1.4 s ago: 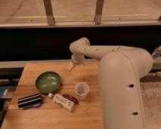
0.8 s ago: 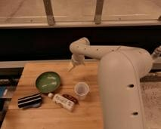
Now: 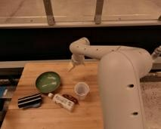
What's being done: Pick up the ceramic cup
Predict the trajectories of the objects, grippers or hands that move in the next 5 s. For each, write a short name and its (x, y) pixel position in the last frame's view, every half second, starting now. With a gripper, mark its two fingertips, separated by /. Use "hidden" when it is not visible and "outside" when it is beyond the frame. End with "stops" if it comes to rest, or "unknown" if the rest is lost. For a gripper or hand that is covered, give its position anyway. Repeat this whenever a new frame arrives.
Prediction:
translucent plastic cup: (82, 91) (82, 91) (82, 91) (82, 91) (82, 91) (82, 91) (82, 91) (82, 91) (81, 90) (79, 89) (78, 83)
robot's right gripper: (69, 71)/(83, 65) (69, 71)/(83, 65) (72, 72)/(85, 67) (81, 76)/(96, 71) (83, 75)/(98, 70) (86, 78)/(102, 73) (86, 83)/(102, 78) (84, 87)/(100, 82) (82, 91)/(90, 88) (85, 89)/(86, 89) (82, 81)/(83, 80)

